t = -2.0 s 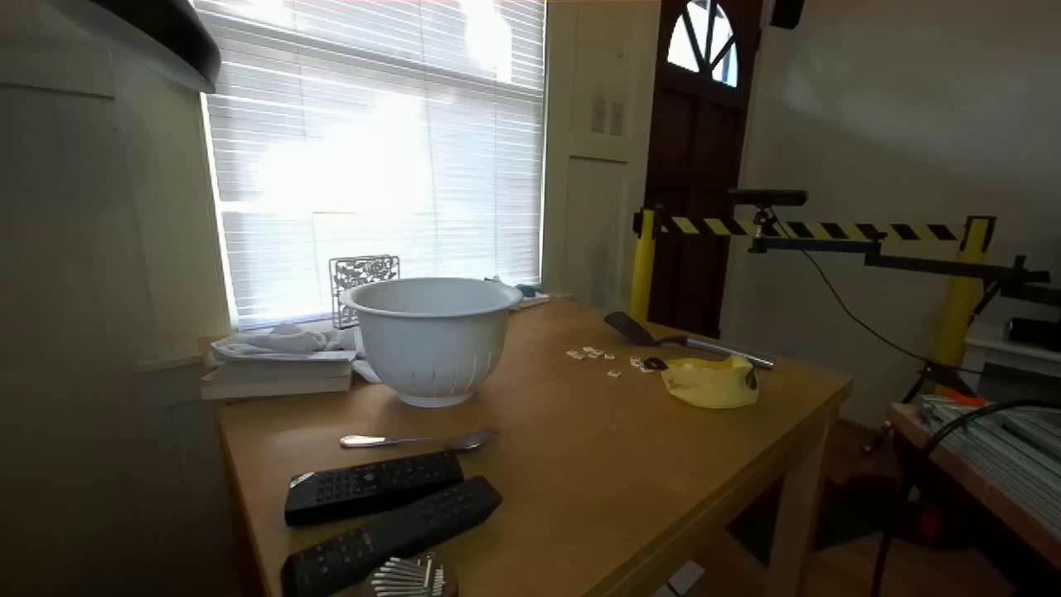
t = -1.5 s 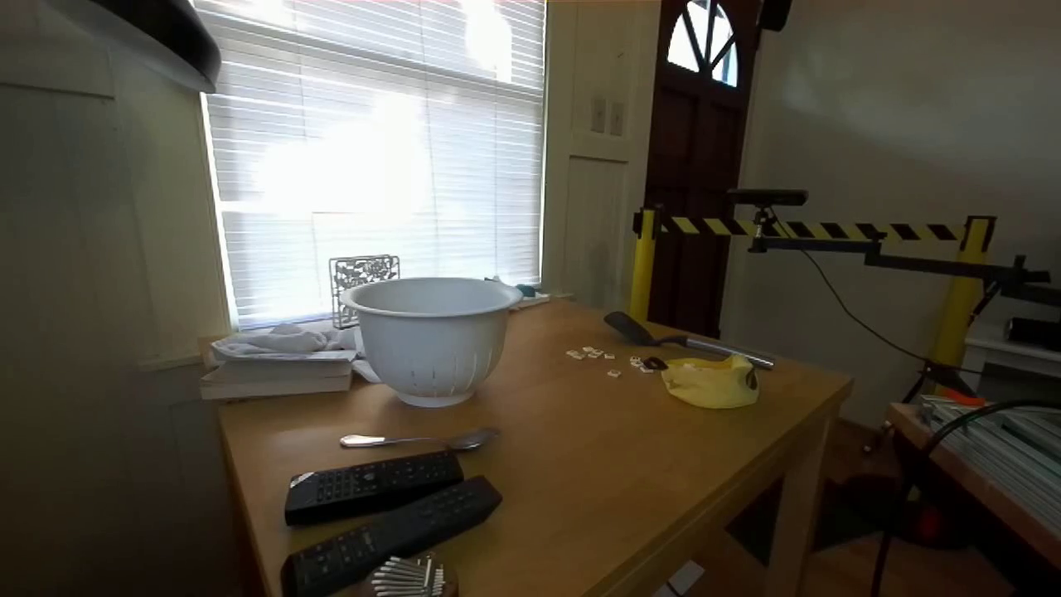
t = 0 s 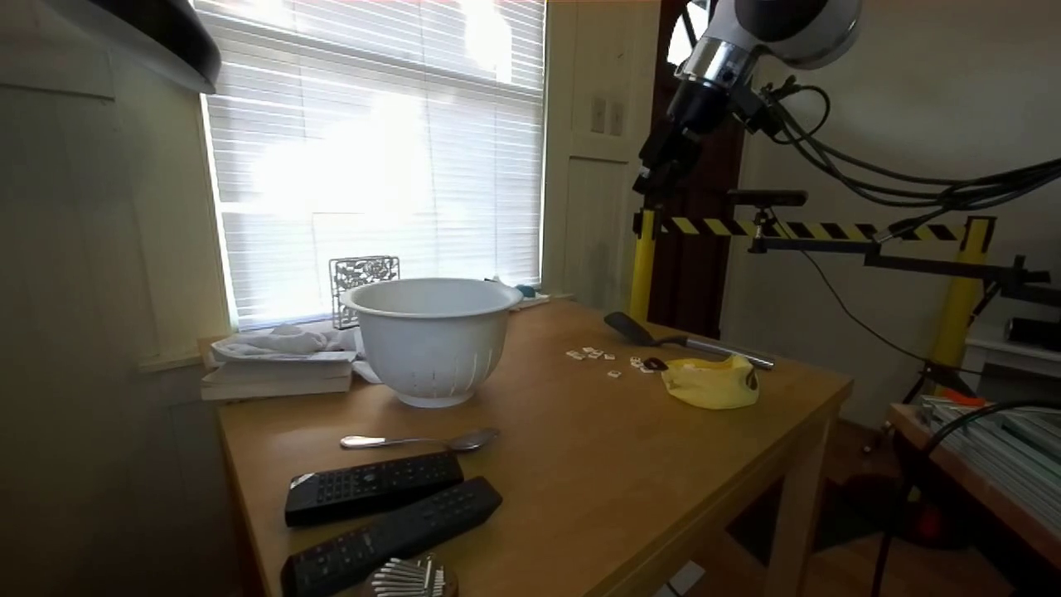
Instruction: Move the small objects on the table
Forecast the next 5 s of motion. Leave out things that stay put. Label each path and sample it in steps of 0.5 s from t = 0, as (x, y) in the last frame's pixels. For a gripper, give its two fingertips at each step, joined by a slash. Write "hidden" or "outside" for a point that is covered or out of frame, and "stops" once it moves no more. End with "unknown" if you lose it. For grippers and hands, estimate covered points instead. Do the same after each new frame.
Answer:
gripper: (661, 197)/(639, 192) (663, 215)/(645, 215) (654, 273)/(646, 273) (644, 294)/(642, 294) (627, 313)/(627, 313) (617, 331)/(617, 331) (621, 348)/(621, 348) (611, 352)/(611, 352) (607, 354)/(607, 354) stops

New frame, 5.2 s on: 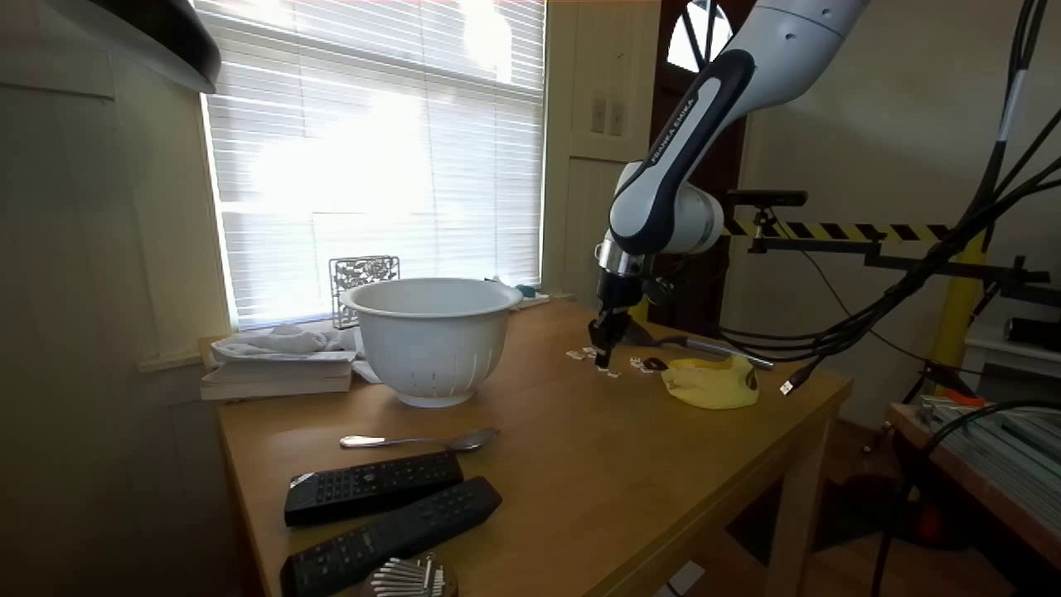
small white letter tile: (602, 368) (584, 379) (567, 390) stops
gripper: (602, 366)/(602, 366) (583, 375)/(583, 375) (565, 386)/(565, 386) (565, 377)/(565, 378) (570, 338)/(569, 338) (565, 327)/(565, 327) (565, 331)/(564, 331) (567, 335)/(567, 335) (576, 343)/(576, 343) (577, 352)/(576, 352) (573, 353)/(573, 353)

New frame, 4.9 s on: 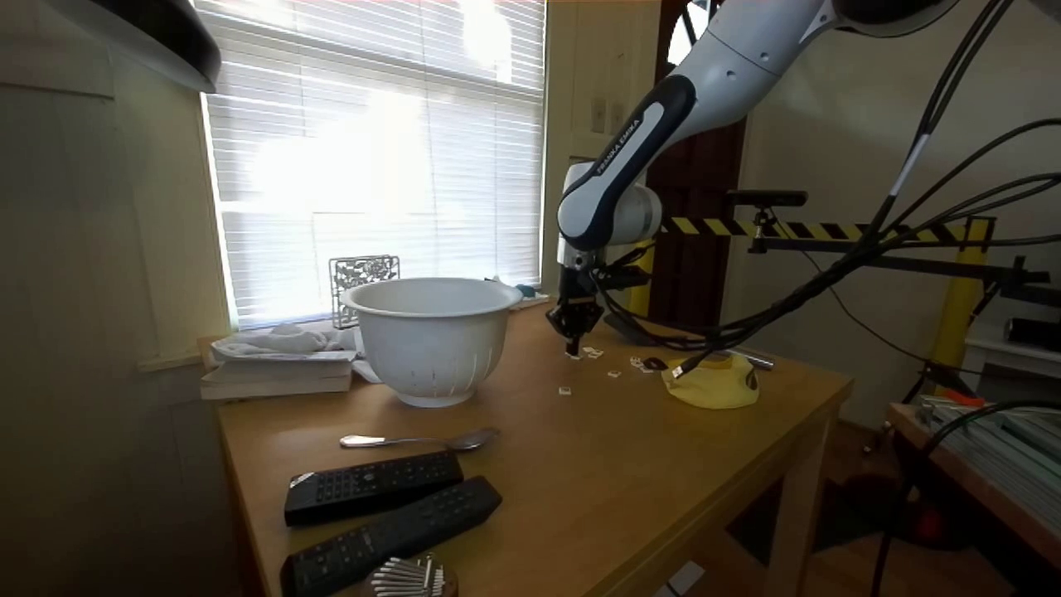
small white letter tile: (577, 357) (576, 359) (577, 365) (582, 374) stops
gripper: (573, 353)/(573, 353) (574, 354)/(573, 354) (574, 361)/(574, 361) (580, 370)/(580, 370) (577, 377)/(577, 378) (577, 378)/(577, 378) (566, 345)/(566, 345) (559, 335)/(559, 335) (559, 347)/(559, 347) stops

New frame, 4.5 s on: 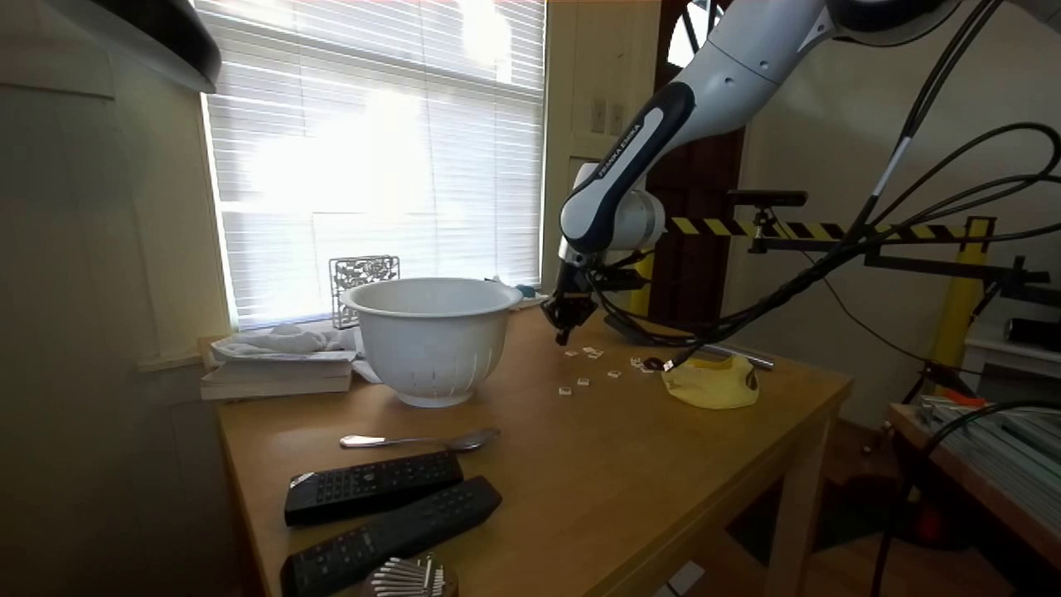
small white letter tile: (572, 353) (570, 354) (569, 355) (567, 357) (561, 368) (567, 382) (576, 388) stops
gripper: (562, 343)/(562, 343) (565, 348)/(565, 348) (567, 349)/(567, 349) (560, 353)/(560, 353) (554, 363)/(554, 363) (560, 376)/(560, 377) (570, 384)/(569, 384) (570, 383)/(570, 383) (564, 362)/(564, 362) (578, 332)/(577, 332) (587, 337)/(587, 337)

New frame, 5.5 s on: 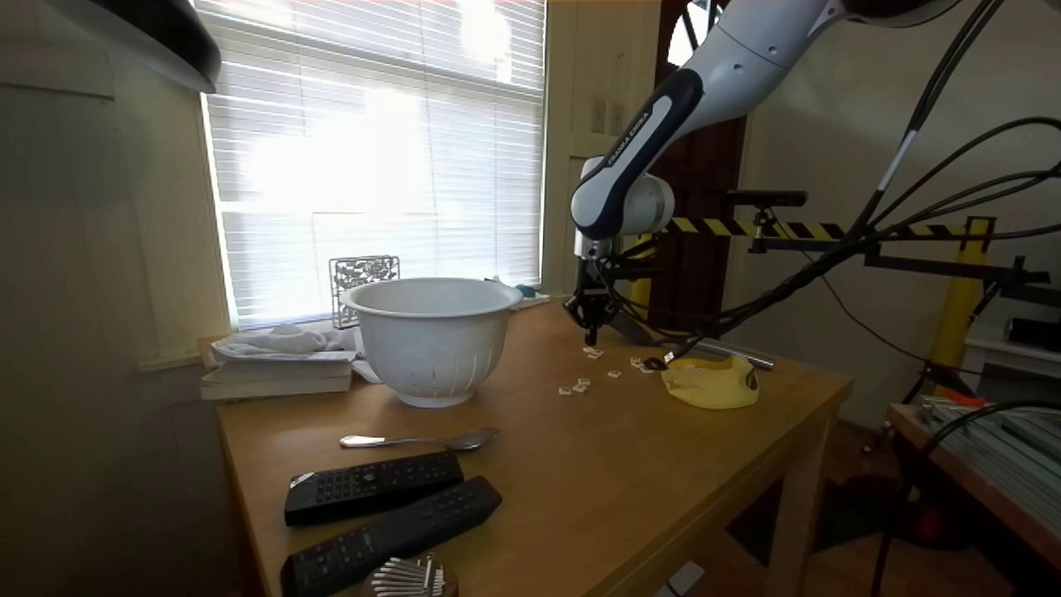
small white letter tile: (597, 352) (597, 352) (598, 352) (603, 352) (605, 356) (599, 363) (594, 370) (587, 376) stops
gripper: (592, 344)/(591, 344) (596, 347)/(596, 347) (598, 350)/(598, 350) (601, 349)/(601, 349) (611, 350)/(611, 350) (613, 357)/(612, 357) (594, 366)/(593, 366) (588, 371)/(587, 371) (587, 373)/(587, 373) (586, 373)/(586, 373) (576, 339)/(576, 339)

